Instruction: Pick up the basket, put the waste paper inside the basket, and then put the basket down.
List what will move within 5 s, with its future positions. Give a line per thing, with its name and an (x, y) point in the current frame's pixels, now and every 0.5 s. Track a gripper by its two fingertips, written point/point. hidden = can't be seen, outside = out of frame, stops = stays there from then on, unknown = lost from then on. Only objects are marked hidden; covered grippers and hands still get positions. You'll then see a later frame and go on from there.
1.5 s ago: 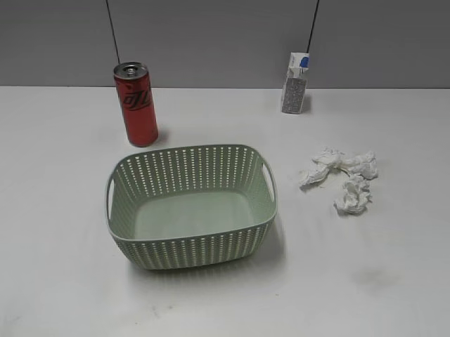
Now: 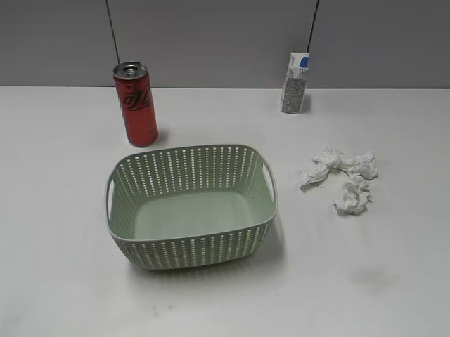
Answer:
green plastic basket: (191, 206) (191, 206) (191, 206) (191, 206) (191, 206) (191, 206) (190, 207) (179, 210) (165, 184) stops
robot's left gripper: outside outside outside (48, 138)/(89, 140) (99, 192)/(136, 194) (110, 210)/(141, 210) (118, 212)/(135, 211) (122, 210)/(122, 210) (106, 175)/(106, 175) stops
robot's right gripper: outside outside outside outside outside outside outside outside outside outside (366, 158)/(406, 160)

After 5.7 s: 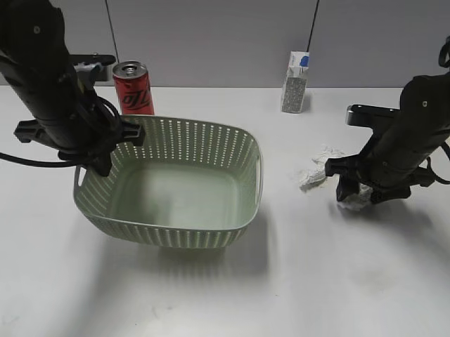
green plastic basket: (169, 182) (170, 181) (172, 179) (172, 178) (173, 178) (173, 177) (174, 176) stops
crumpled white paper wad: (354, 194) (359, 171) (293, 109) (253, 152) (214, 195) (201, 209) (201, 208) stops
crumpled white paper wad: (360, 166) (360, 166) (360, 166) (360, 166) (360, 166) (360, 166) (364, 167) (372, 154) (300, 118) (193, 157) (153, 182)
robot's right gripper: (340, 197)/(370, 201) (356, 176)/(358, 176) (285, 111)/(286, 111) (195, 155)/(217, 140) (220, 102)/(259, 87) (350, 119)/(385, 118) (348, 162)/(378, 158) (369, 172)/(370, 171) (304, 106)/(305, 106) (173, 149)/(186, 134) (214, 102)/(246, 82)

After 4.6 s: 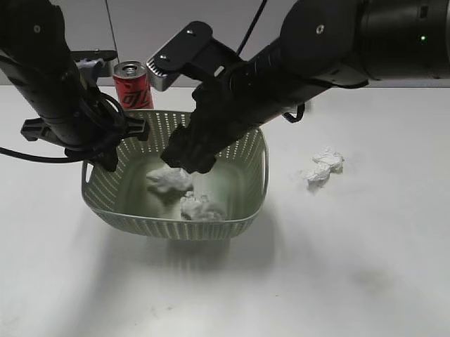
green plastic basket: (176, 174) (176, 174) (176, 174) (176, 173) (176, 173) (177, 173) (180, 173) (184, 173) (204, 166) (215, 176) (217, 180)
crumpled white paper wad: (203, 208) (205, 208) (206, 208) (206, 208) (207, 207) (207, 207) (210, 209) (218, 210) (227, 201) (227, 206) (226, 210)
crumpled white paper wad: (169, 179) (148, 183) (148, 183) (148, 182) (149, 182) (150, 182) (151, 185) (153, 189) (171, 182) (182, 190) (184, 194)
long crumpled white paper: (323, 168) (323, 168) (323, 168) (324, 164) (328, 149) (280, 132) (205, 155) (188, 192) (208, 183) (218, 189) (219, 194)
robot's left gripper: (117, 169)/(117, 169) (117, 169)/(117, 169) (118, 169)/(118, 169) (118, 168)/(118, 168) (118, 168)/(118, 168) (119, 168)/(119, 168) (120, 170)/(120, 170) (124, 172)/(124, 172) (144, 156)/(144, 156) (158, 181)/(164, 181) (133, 182)/(173, 182)
robot's right gripper: (167, 160)/(192, 129) (255, 89)/(288, 76) (301, 150)/(328, 135) (304, 171)/(334, 162) (325, 173)/(325, 173) (287, 82)/(287, 82) (184, 122)/(205, 108) (242, 96)/(279, 79) (425, 39)/outside outside outside

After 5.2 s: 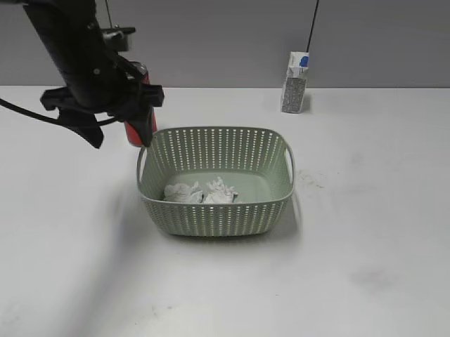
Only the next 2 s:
robot's left gripper: (114, 149)/(156, 149) (8, 83)/(55, 89) outside outside outside

